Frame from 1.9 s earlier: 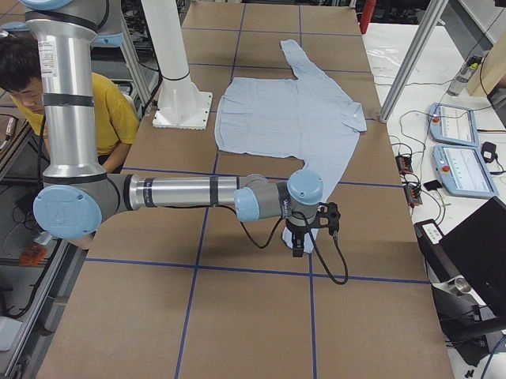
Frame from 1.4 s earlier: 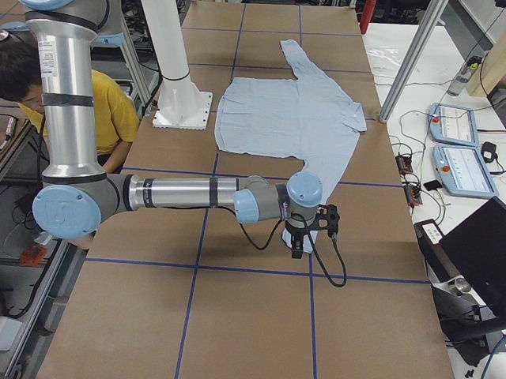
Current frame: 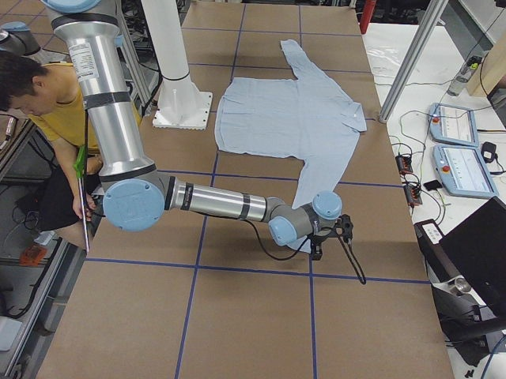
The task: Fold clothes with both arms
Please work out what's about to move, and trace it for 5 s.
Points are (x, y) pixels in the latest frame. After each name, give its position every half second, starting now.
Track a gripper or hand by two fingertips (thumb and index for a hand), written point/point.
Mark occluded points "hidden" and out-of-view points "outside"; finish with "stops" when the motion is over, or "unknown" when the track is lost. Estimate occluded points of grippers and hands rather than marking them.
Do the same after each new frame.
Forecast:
light blue shirt: (296, 128) (296, 128) (296, 128) (296, 128) (295, 126) (295, 124) (293, 121) (291, 118) stops
green-handled reacher stick: (83, 197) (84, 200) (85, 202) (86, 201) (85, 201) (84, 201) (78, 203) (73, 206) (69, 207) (72, 206) (75, 207)
hand on the right: (82, 167)/(82, 174) (85, 171)/(85, 178) (87, 175)/(87, 182) (87, 175)/(87, 183) (84, 176)/(85, 184) (81, 178)/(83, 186) (72, 184)/(76, 192) (64, 190)/(68, 198) (59, 194)/(63, 202) (63, 191)/(67, 199) (66, 189)/(70, 197)
robot's left gripper: outside outside outside outside outside outside outside outside outside (286, 2)/(283, 7) (286, 15)/(284, 19)
robot's right gripper: (312, 233)/(313, 255) (310, 238)/(310, 256) (312, 236)/(311, 253) (311, 240)/(310, 252) (312, 235)/(312, 236) (314, 177)/(314, 177) (323, 126)/(323, 126) (323, 95)/(323, 95) (319, 92)/(319, 93) (317, 90)/(314, 94) (314, 74)/(304, 86)

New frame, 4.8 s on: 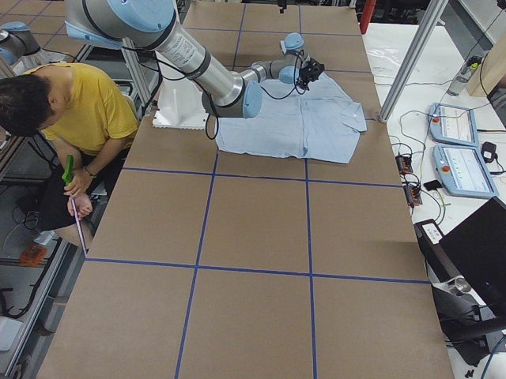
hand on the right: (65, 189)/(69, 197) (68, 189)/(71, 197) (70, 189)/(74, 197) (72, 190)/(76, 197) (74, 190)/(78, 198) (76, 190)/(79, 199) (77, 190)/(81, 199) (78, 190)/(82, 198) (76, 191)/(80, 200) (72, 194)/(75, 203) (68, 198)/(70, 206)
robot's left gripper: (285, 10)/(282, 14) (287, 21)/(286, 24) (290, 31)/(289, 34) (292, 36)/(290, 40) (292, 38)/(291, 41) (292, 39)/(291, 43) (291, 40)/(290, 43) (290, 41)/(290, 43) (293, 41)/(293, 41) (295, 66)/(295, 66) (305, 91)/(305, 91)
robot's right gripper: (316, 81)/(309, 90) (311, 72)/(300, 86) (304, 75)/(293, 89) (298, 77)/(286, 91) (296, 77)/(284, 91) (293, 79)/(281, 94) (292, 79)/(281, 93) (292, 79)/(281, 93) (294, 80)/(282, 94) (303, 92)/(291, 107) (305, 113)/(295, 128)

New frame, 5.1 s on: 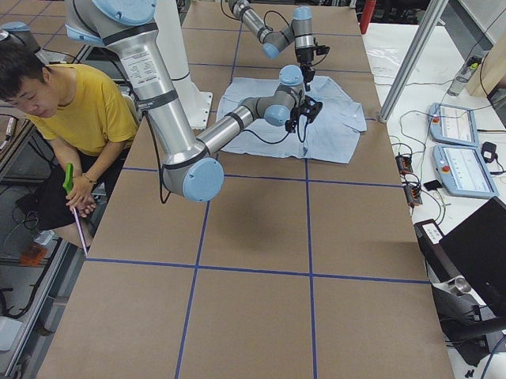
hand on the left: (95, 206)/(87, 215) (96, 205)/(88, 214) (96, 204)/(90, 214) (98, 204)/(91, 213) (101, 204)/(93, 212) (102, 206)/(96, 212) (104, 206)/(98, 212) stops
hand on the right: (67, 198)/(70, 207) (65, 199)/(68, 207) (62, 199)/(66, 208) (73, 202)/(75, 210) (80, 205)/(79, 212) (77, 205)/(76, 212) (74, 205)/(74, 212) (72, 205)/(72, 213) (66, 202)/(68, 210) (61, 199)/(63, 207) (59, 197)/(61, 205)
robot's left gripper: (307, 92)/(307, 92) (308, 109)/(308, 109) (293, 118)/(298, 118) (282, 112)/(290, 110) (275, 98)/(281, 95) (275, 96)/(281, 94) (275, 96)/(281, 94) (276, 96)/(281, 94) (276, 97)/(282, 94) (276, 97)/(282, 95) (270, 89)/(276, 89)
robot's right gripper: (305, 115)/(294, 131) (302, 140)/(293, 157) (301, 149)/(292, 166) (288, 146)/(279, 163) (256, 137)/(245, 152) (231, 135)/(219, 146) (226, 137)/(215, 146) (229, 142)/(219, 150) (229, 144)/(221, 151) (225, 148)/(225, 148) (227, 142)/(227, 142)

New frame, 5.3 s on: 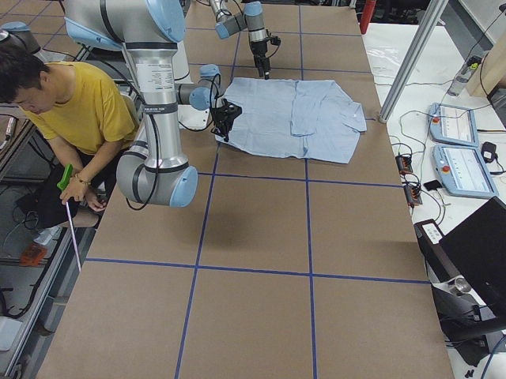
light blue shirt: (289, 120) (289, 120) (289, 120) (289, 120) (289, 120) (289, 120) (289, 120) (290, 120) (293, 119) (296, 119) (304, 118)
green-handled reacher stick: (70, 216) (70, 216) (72, 215) (75, 212) (77, 209) (80, 209) (82, 206) (85, 203) (86, 200) stops
hand on the left: (105, 203)/(100, 210) (105, 203)/(99, 210) (104, 204)/(99, 209) (104, 204)/(99, 210) (104, 204)/(99, 210) (104, 204)/(99, 210) (97, 203)/(92, 211) (89, 200)/(85, 211) (90, 198)/(85, 209) stops
hand on the right: (61, 197)/(63, 204) (63, 200)/(65, 207) (65, 201)/(66, 209) (66, 198)/(67, 206) (69, 196)/(69, 203) (74, 197)/(76, 202) (76, 195)/(79, 201) (76, 191)/(80, 197) (64, 166)/(64, 170) (52, 142)/(47, 142) (49, 135)/(43, 135)
robot's left gripper: (262, 78)/(267, 80) (249, 71)/(253, 75) (240, 74)/(243, 80) (239, 77)/(241, 82) (239, 78)/(241, 82) (238, 79)/(240, 82) (237, 79)/(239, 82) (235, 80)/(236, 81) (234, 77)/(234, 77) (256, 71)/(256, 71) (283, 62)/(283, 62)
robot's right gripper: (227, 142)/(227, 142) (228, 141)/(228, 141) (229, 140)/(229, 140) (229, 140)/(229, 140) (229, 140)/(229, 140) (229, 140)/(229, 140) (229, 138)/(229, 139) (229, 137)/(229, 137) (234, 134)/(234, 134) (253, 127)/(253, 127) (274, 129)/(274, 129)

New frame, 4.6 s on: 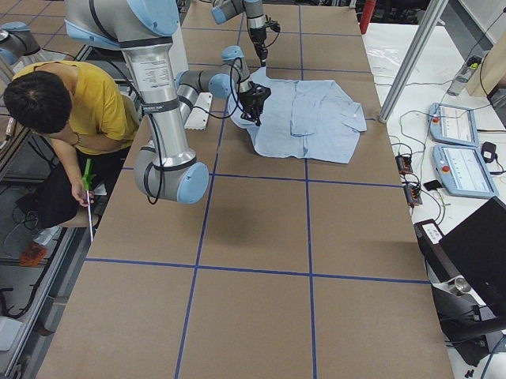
light blue shirt: (296, 118) (306, 118) (315, 118) (319, 119) stops
robot's left gripper: (263, 68)/(263, 68) (288, 61)/(288, 61) (307, 63)/(307, 63) (320, 66)/(320, 66) (330, 69)/(330, 69) (331, 72)/(332, 72) stops
robot's right gripper: (259, 126)/(259, 126) (279, 131)/(279, 131) (306, 139)/(306, 139) (329, 150)/(329, 150) (339, 156)/(339, 156) (341, 153)/(341, 153) (342, 155)/(342, 155) (344, 156)/(344, 157) (347, 149)/(344, 153) (341, 138)/(333, 150) (307, 140)/(298, 154)

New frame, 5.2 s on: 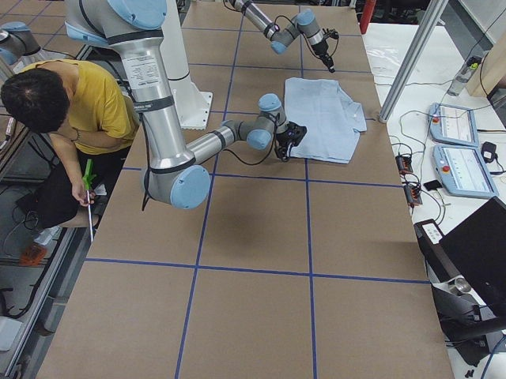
light blue shirt: (323, 121) (323, 121) (323, 121) (304, 124) (285, 127) (268, 130) (254, 132) (240, 135) stops
robot's left gripper: (332, 72)/(333, 73) (331, 72)/(332, 73) (330, 72)/(332, 73) (330, 72)/(332, 73) (329, 73)/(330, 74) (312, 74)/(314, 75) (291, 81)/(293, 82) (271, 87)/(274, 88) (261, 93)/(265, 95) stops
robot's right gripper: (297, 144)/(287, 159) (292, 150)/(282, 164) (295, 150)/(291, 154) (293, 150)/(293, 150) (258, 131)/(257, 131) (196, 119)/(196, 119) (182, 122)/(175, 126) (229, 112)/(215, 120) (257, 106)/(243, 117) stops

